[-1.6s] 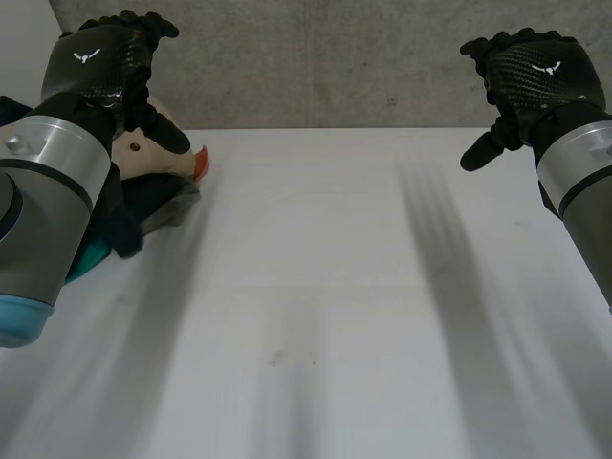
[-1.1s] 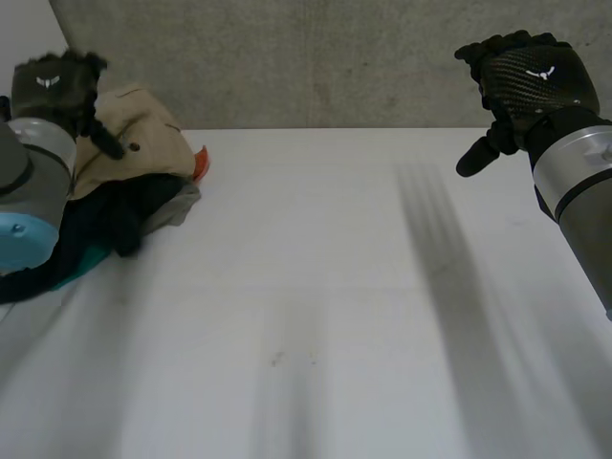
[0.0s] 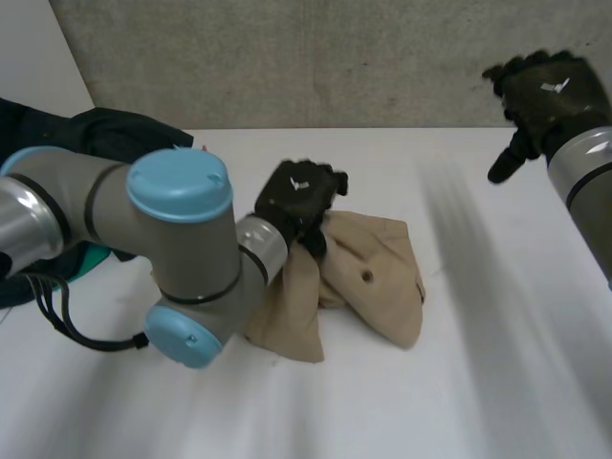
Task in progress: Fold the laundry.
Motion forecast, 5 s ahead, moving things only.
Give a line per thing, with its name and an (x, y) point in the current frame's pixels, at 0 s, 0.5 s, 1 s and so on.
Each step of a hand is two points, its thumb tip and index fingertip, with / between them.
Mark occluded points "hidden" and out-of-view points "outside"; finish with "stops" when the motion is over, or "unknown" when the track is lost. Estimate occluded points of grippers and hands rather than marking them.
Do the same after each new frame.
tan shorts: (311, 279) (331, 253) (351, 226) (359, 211) (347, 213) (343, 230) (344, 241) (344, 241) (352, 252) (361, 277) (361, 283)
left robot hand: (320, 252)/(341, 191) (288, 223)/(309, 171) (255, 194)/(276, 151) (242, 199)/(263, 162) (260, 256)/(279, 220) (238, 301)/(267, 234) (229, 303)/(254, 241) (246, 281)/(253, 263) (226, 280)/(239, 259) (234, 319)/(251, 292) (237, 351)/(264, 303)
right robot hand: (492, 179)/(485, 75) (493, 163)/(479, 84) (493, 146)/(474, 93) (483, 161)/(462, 125) (457, 222)/(440, 190) (463, 280)/(441, 225) (467, 303)/(445, 248) (457, 305)/(440, 278) (501, 279)/(475, 252) (506, 312)/(477, 276) (486, 304)/(454, 267)

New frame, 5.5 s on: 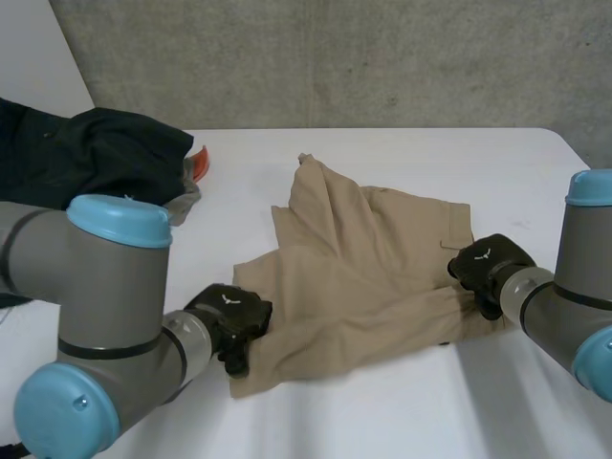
tan shorts: (361, 283) (361, 333) (372, 207) (361, 123) (352, 264) (358, 266) (358, 136) (352, 192) (344, 294) (340, 334) (340, 333)
left robot hand: (240, 371)/(256, 342) (203, 446)/(241, 404) (248, 314)/(270, 286) outside (228, 346)/(256, 303) (218, 333)/(255, 283) (214, 119)/(229, 85) (216, 159)/(238, 114) (219, 262)/(255, 199) (226, 302)/(263, 241) (236, 300)/(264, 253)
right robot hand: (489, 315)/(457, 277) (552, 358)/(503, 319) (528, 188)/(501, 164) (508, 116)/(493, 98) (482, 316)/(457, 285) (500, 315)/(470, 281) (477, 150)/(459, 117) (487, 221)/(463, 186) (506, 351)/(471, 314) (511, 397)/(473, 359) (506, 386)/(471, 349)

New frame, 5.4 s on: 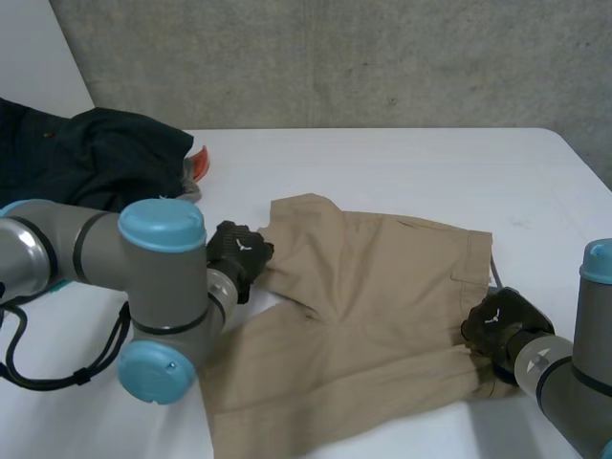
tan shorts: (340, 333) (340, 333) (338, 332) (337, 329) (346, 317) (373, 268) (375, 258) (381, 263) (401, 281) (374, 283) (370, 289)
left robot hand: (244, 298)/(265, 263) (248, 294)/(272, 253) (232, 284)/(251, 254) (211, 298)/(240, 227) (250, 428)/(271, 392) (270, 226)/(284, 186) (281, 195)/(302, 121) (265, 231)/(286, 144) (263, 230)/(285, 138) (304, 221)/(329, 128) (311, 295)/(331, 219)
right robot hand: (502, 377)/(470, 340) (503, 380)/(470, 341) (503, 380)/(470, 341) (501, 362)/(468, 322) (504, 344)/(472, 299) (488, 246)/(465, 207) (471, 227)/(449, 161) (497, 296)/(478, 239) (515, 237)/(498, 199) (439, 246)/(418, 161) (419, 292)/(382, 223)

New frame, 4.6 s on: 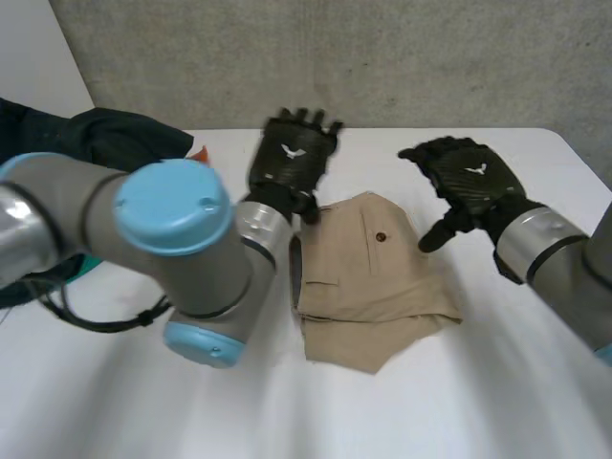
tan shorts: (368, 284) (370, 291) (369, 291) (383, 281) (457, 230) (531, 180) (573, 189) (580, 198) stops
dark navy shorts: (73, 193) (73, 193) (73, 193) (73, 193) (73, 193) (73, 193) (73, 193) (73, 193) (120, 207) (238, 242) (333, 268)
left robot hand: (313, 219)/(338, 126) (311, 315)/(330, 242) (334, 301)/(380, 208) (356, 286)/(425, 175) (376, 264)/(449, 142) (396, 241)/(473, 108) (410, 251)/(493, 117) (294, 202)/(357, 89) (148, 148)/(173, 77) (232, 206)/(251, 154) (288, 255)/(301, 209)
right robot hand: (424, 248)/(402, 154) (418, 303)/(378, 240) (427, 319)/(402, 245) (446, 318)/(436, 241) (505, 253)/(508, 201) (564, 187)/(580, 161) (607, 194)/(610, 170) outside (534, 239)/(495, 154) (525, 261)/(488, 175) (512, 280)/(475, 192)

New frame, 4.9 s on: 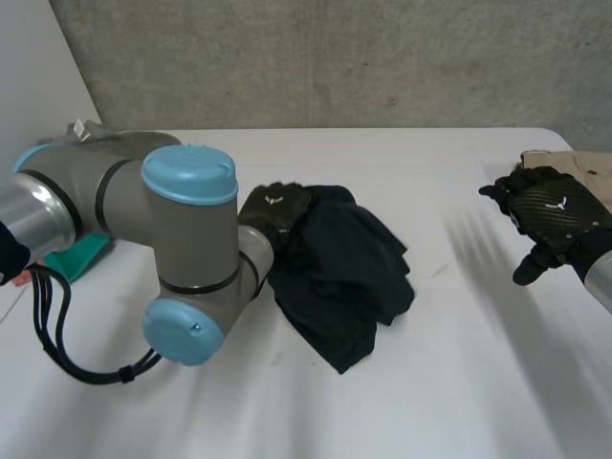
dark navy shorts: (333, 270) (334, 262) (335, 261) (329, 251) (291, 218) (321, 295) (321, 295) (313, 294) (312, 294) (312, 284) (313, 238)
left robot hand: (299, 252)/(314, 215) (241, 267)/(252, 184) (239, 309)/(250, 227) (276, 262)/(287, 204) (263, 129)/(282, 92) (363, 177)/(401, 78) (214, 280)/(239, 202) (248, 250)/(270, 206) (352, 171)/(394, 87) (226, 262)/(261, 215) (364, 159)/(391, 109)
right robot hand: (518, 279)/(482, 191) (486, 286)/(447, 194) (400, 273)/(355, 186) (404, 267)/(363, 175) (454, 220)/(423, 119) (533, 200)/(514, 99) (430, 344)/(369, 248) (436, 280)/(399, 201) (522, 238)/(496, 139) (498, 276)/(466, 185) (506, 273)/(475, 181)

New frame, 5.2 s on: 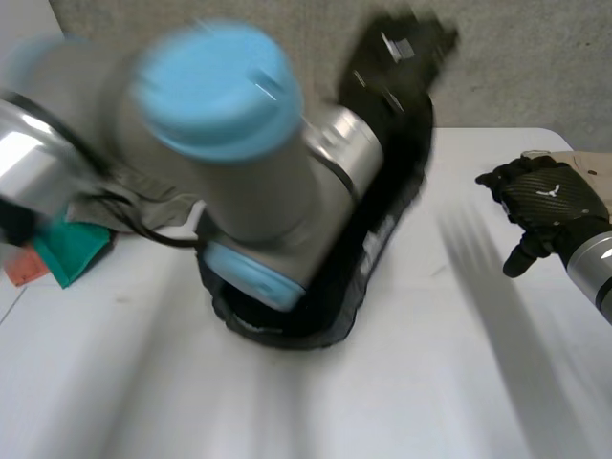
dark navy shorts: (314, 220) (342, 295) (346, 293) (366, 279) (391, 259) (382, 257) (371, 246) (360, 194) (334, 90) (332, 150) (338, 255)
left robot hand: (420, 118)/(443, 67) (378, 144)/(410, 34) (285, 235)/(309, 177) (253, 302)/(274, 274) (261, 319)/(284, 268) (224, 303)/(246, 235) (235, 269)/(252, 236) (177, 139)/(198, 103) outside outside outside
right robot hand: (509, 272)/(479, 180) (537, 267)/(512, 175) (503, 287)/(483, 231) (485, 250)/(469, 216) (496, 234)/(480, 180) (499, 310)/(481, 240) (483, 286)/(460, 246) (532, 125)/(502, 89) outside outside outside

